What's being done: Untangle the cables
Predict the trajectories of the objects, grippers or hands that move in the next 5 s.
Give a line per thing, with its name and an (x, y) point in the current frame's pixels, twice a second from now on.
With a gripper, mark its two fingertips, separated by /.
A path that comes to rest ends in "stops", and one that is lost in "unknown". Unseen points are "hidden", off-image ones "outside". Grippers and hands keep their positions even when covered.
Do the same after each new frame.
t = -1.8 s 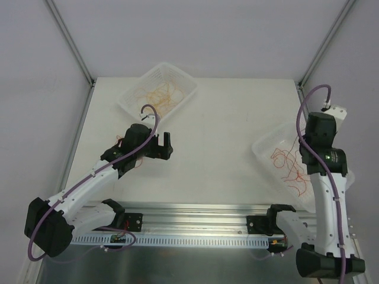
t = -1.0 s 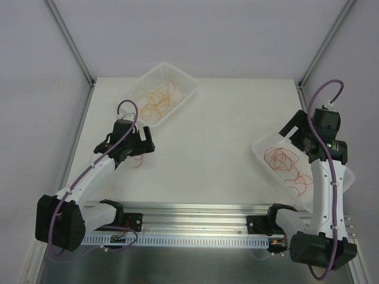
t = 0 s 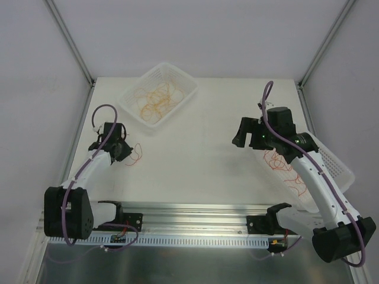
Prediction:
thin red cable: (132, 151) (158, 140) (170, 139) (173, 145) (177, 148) (181, 150) (184, 151) (186, 149) (187, 146) (178, 137) (182, 140)
robot's left gripper: (128, 153)/(129, 153) (155, 141)/(155, 141) (166, 136)/(166, 136) (172, 141)/(173, 141) (177, 145)/(178, 146) (180, 146)/(180, 146) (182, 146)/(182, 146) (181, 145)/(181, 146) (174, 142)/(174, 142) (176, 130)/(176, 130) (181, 127)/(182, 127)
robot's right gripper: (234, 141)/(253, 143) (214, 140)/(232, 136) (195, 138)/(209, 134) (189, 139)/(201, 137) (189, 140)/(198, 138) (189, 142)/(195, 141) (188, 145)/(192, 144) (198, 145)/(198, 145) (216, 145)/(220, 146) (206, 135)/(212, 133) (195, 139)/(200, 136)

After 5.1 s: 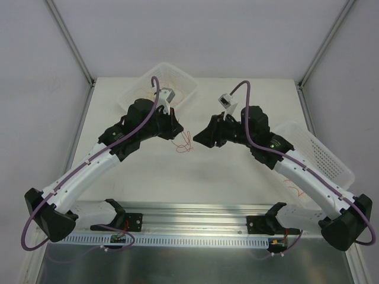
thin red cable: (183, 141) (182, 136) (181, 138) (190, 135) (191, 141) (194, 145) (196, 148) (196, 143) (211, 145) (241, 158) (272, 172)
robot's left gripper: (183, 127)/(183, 128) (184, 126)/(184, 127) (180, 124)/(181, 124) (182, 111)/(182, 111) (186, 124)/(186, 124) (188, 128)/(188, 128) (191, 130)/(192, 130) (191, 124)/(191, 124) (182, 114)/(194, 128) (153, 127)/(173, 137) (138, 137)/(160, 142)
robot's right gripper: (194, 138)/(199, 135) (186, 136)/(192, 134) (187, 142)/(187, 142) (199, 169)/(202, 162) (203, 154)/(213, 141) (190, 147)/(202, 135) (179, 146)/(189, 135) (182, 141)/(182, 141) (197, 138)/(197, 138) (265, 130)/(265, 130) (295, 156)/(311, 165)

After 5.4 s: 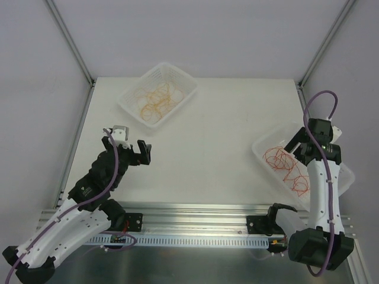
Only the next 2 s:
robot's left gripper: (127, 141)/(150, 144) (91, 156)/(114, 154) (67, 174)/(89, 172) (59, 188)/(78, 184) (64, 188)/(83, 183)
robot's right gripper: (293, 152)/(313, 167) (293, 146)/(316, 160) (303, 186)/(333, 195) (295, 201)/(323, 210) (295, 201)/(322, 210)

